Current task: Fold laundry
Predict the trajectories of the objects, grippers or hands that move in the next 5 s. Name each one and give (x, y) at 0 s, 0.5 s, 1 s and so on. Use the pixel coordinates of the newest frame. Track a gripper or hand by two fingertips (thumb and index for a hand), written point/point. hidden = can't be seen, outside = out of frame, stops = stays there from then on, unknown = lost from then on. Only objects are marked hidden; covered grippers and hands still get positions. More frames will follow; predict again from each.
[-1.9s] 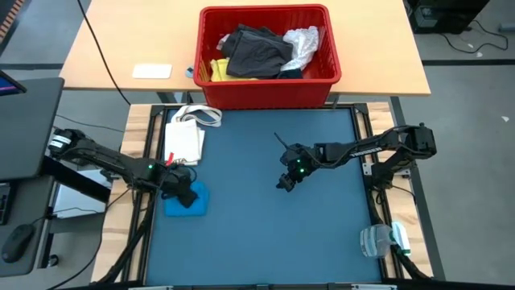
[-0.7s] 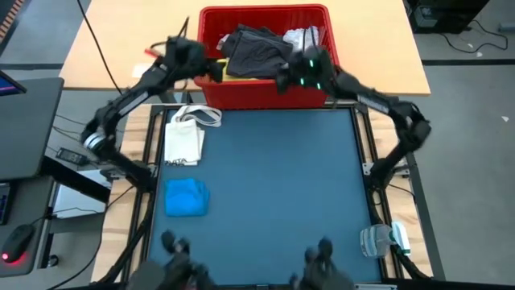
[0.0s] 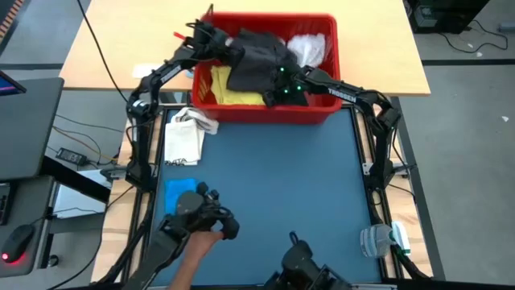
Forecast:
red plastic basket: (266, 68) (266, 72) (267, 75) (267, 75) (267, 75) (267, 75) (267, 75) (265, 62) (260, 51) stops
dark gray cargo shorts: (259, 64) (258, 69) (256, 65) (250, 49) (262, 115) (265, 179) (266, 204) (268, 203) stops
crumpled white garment: (296, 53) (296, 60) (294, 66) (286, 69) (282, 69) (280, 68) (280, 68) (275, 58) (268, 47) (265, 45) (264, 45)
yellow cloth: (235, 88) (236, 92) (237, 96) (237, 96) (237, 96) (237, 96) (237, 96) (236, 79) (230, 66) (226, 66) (225, 67)
navy garment: (286, 97) (286, 101) (286, 104) (286, 104) (286, 104) (286, 104) (286, 104) (282, 86) (274, 69) stops
hand on the left: (223, 234)/(212, 221) (224, 231)/(213, 218) (221, 233)/(211, 221) (209, 252)/(201, 239) outside outside outside (237, 284)/(227, 272) outside outside outside
robot's left gripper: (237, 50)/(243, 55) (243, 57)/(248, 62) (247, 54)/(248, 55) (239, 2)/(239, 3) (248, 79)/(247, 80) (272, 159)/(272, 159) (271, 146)/(272, 148) (260, 108)/(262, 113) (247, 83)/(250, 87) (251, 94)/(253, 99) (240, 90)/(243, 95)
robot's right gripper: (263, 102)/(269, 98) (270, 95)/(276, 92) (268, 88)/(275, 85) (279, 70)/(286, 67) (313, 76)/(320, 71) (314, 112)/(319, 106) (291, 136)/(296, 132) (287, 117)/(292, 113) (293, 113)/(298, 111) (280, 153)/(285, 150) (278, 161)/(279, 159)

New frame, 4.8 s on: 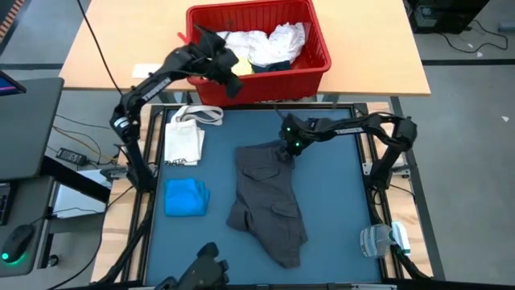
dark gray cargo shorts: (268, 202) (272, 195) (274, 188) (274, 187) (274, 187) (274, 187) (273, 186) (285, 170) (298, 175) stops
robot's left gripper: (241, 82)/(244, 87) (247, 110)/(250, 114) (248, 138)/(252, 141) (244, 134)/(252, 137) (249, 138)/(257, 142) (250, 138)/(257, 142) (252, 138)/(258, 141) (255, 128)/(259, 132) (265, 153)/(266, 164) (263, 129)/(267, 147) (269, 118)/(271, 138)
robot's right gripper: (278, 160)/(283, 157) (283, 154)/(283, 154) (290, 143)/(290, 142) (288, 143)/(292, 140) (292, 133)/(301, 129) (283, 141)/(292, 138) (285, 142)/(286, 142) (302, 138)/(302, 137) (317, 145)/(317, 143) (316, 149)/(315, 148) (319, 156)/(318, 154)

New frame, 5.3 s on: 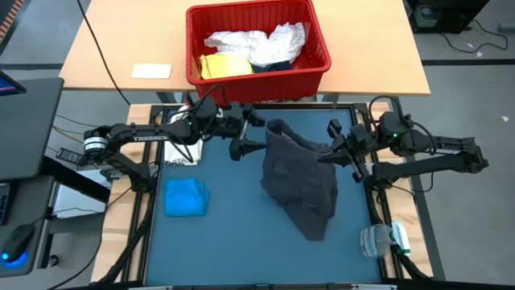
dark gray cargo shorts: (301, 176) (297, 179) (284, 155) (271, 131) (262, 149) (274, 148) (276, 145) (271, 142) (268, 148) (271, 192) (274, 189)
robot's left gripper: (274, 125)/(268, 145) (279, 133)/(277, 143) (273, 132)/(272, 132) (259, 87)/(259, 87) (261, 170)/(261, 170) (261, 144)/(261, 145) (251, 126)/(251, 127) (254, 88)/(255, 89) (256, 171)/(256, 172) (267, 216)/(267, 217) (267, 178)/(267, 178)
robot's right gripper: (318, 159)/(317, 158) (305, 153)/(305, 152) (306, 142)/(306, 141) (306, 92)/(306, 90) (297, 158)/(297, 157) (300, 131)/(300, 130) (311, 126)/(310, 125) (298, 88)/(299, 87) (297, 158)/(298, 157) (302, 220)/(302, 219) (303, 189)/(303, 188)

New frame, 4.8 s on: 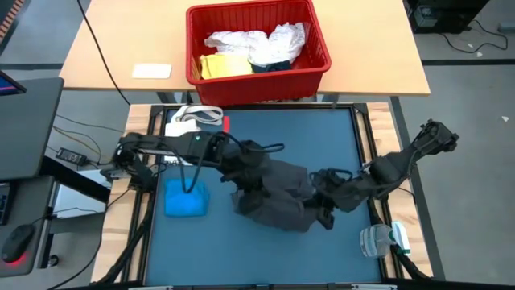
dark gray cargo shorts: (274, 196) (274, 173) (269, 113) (273, 162) (276, 188) (276, 176) (275, 165) (275, 163) (275, 163) (277, 176) (279, 177)
robot's left gripper: (269, 192)/(269, 193) (256, 138)/(256, 139) (246, 94)/(246, 94) (257, 189)/(257, 189) (259, 208)/(259, 209) (264, 149)/(264, 149) (267, 133)/(267, 134) (263, 120)/(266, 127) (266, 160)/(265, 167) (253, 184)/(255, 190) (215, 176)/(223, 180)
robot's right gripper: (305, 204)/(305, 203) (297, 145)/(298, 144) (298, 90)/(299, 89) (299, 179)/(300, 178) (295, 209)/(296, 208) (299, 157)/(299, 157) (302, 147)/(306, 145) (284, 153)/(287, 152) (290, 166)/(292, 165) (295, 185)/(297, 183) (291, 173)/(295, 170)

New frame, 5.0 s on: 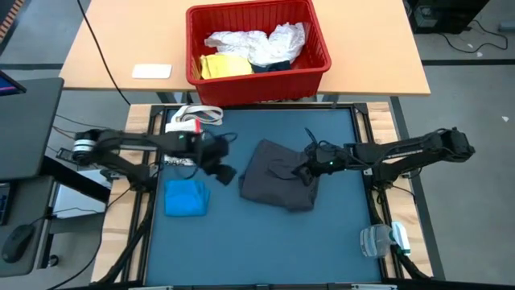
folded bright blue cloth: (186, 197) (191, 199) (196, 201) (200, 202) (214, 205) (214, 205) (214, 205) (214, 209) (215, 206) (228, 192) (252, 164)
robot's left gripper: (220, 175)/(227, 179) (173, 188)/(188, 195) (166, 197)/(182, 202) (194, 211)/(207, 213) (190, 208)/(203, 211) (191, 214)/(204, 217) (186, 213)/(198, 216) (190, 212)/(202, 216) (204, 203)/(211, 207) (222, 197)/(222, 198) (245, 161)/(246, 161)
robot's right gripper: (291, 173)/(295, 170) (287, 175)/(295, 169) (288, 178)/(295, 172) (288, 180)/(295, 174) (280, 190)/(284, 184) (235, 195)/(237, 186) (222, 198)/(225, 189) (223, 212)/(224, 208) (223, 205)/(223, 204) (233, 190)/(233, 190) (265, 162)/(265, 161)

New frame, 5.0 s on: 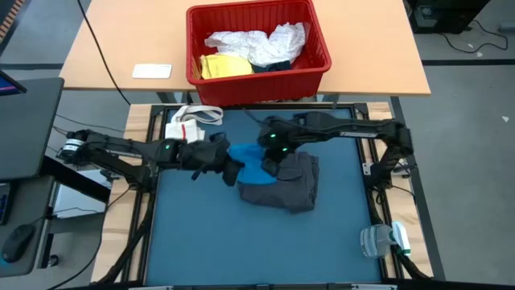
red plastic basket: (258, 52) (258, 52) (258, 52) (258, 52) (258, 52) (258, 52) (258, 52) (258, 52) (258, 52) (258, 52) (261, 64)
dark gray cargo shorts: (279, 179) (279, 179) (279, 179) (279, 179) (258, 184) (210, 220) (194, 235) stops
folded bright blue cloth: (252, 164) (273, 178) (273, 178) (274, 178) (248, 185) (198, 222) (181, 239) stops
crumpled white garment: (264, 45) (264, 45) (264, 45) (264, 45) (264, 45) (264, 45) (264, 45) (264, 45) (264, 45) (264, 45) (266, 56)
yellow cloth: (225, 67) (225, 67) (225, 67) (225, 67) (225, 67) (225, 67) (225, 67) (225, 67) (225, 67) (225, 67) (231, 84)
navy garment: (271, 68) (271, 68) (271, 68) (271, 68) (271, 68) (271, 68) (271, 68) (271, 68) (271, 68) (271, 68) (276, 83)
hand on the right: outside outside outside outside outside outside outside outside (319, 280)/(339, 258) (328, 260)/(341, 246) outside
robot's left gripper: (245, 161)/(246, 161) (262, 177)/(263, 178) (258, 166)/(263, 170) (271, 166)/(273, 171) (236, 183)/(239, 186) (212, 190)/(216, 193) (206, 186)/(209, 190) (229, 137)/(232, 140) (217, 77)/(221, 79) (216, 54)/(220, 56) (231, 92)/(234, 94)
robot's right gripper: (265, 162)/(265, 161) (288, 176)/(289, 175) (289, 172)/(296, 167) (308, 165)/(315, 161) (286, 178)/(291, 176) (234, 202)/(236, 198) (222, 201)/(225, 197) (254, 160)/(257, 155) (281, 73)/(286, 69) (301, 56)/(306, 54) (302, 95)/(306, 92)

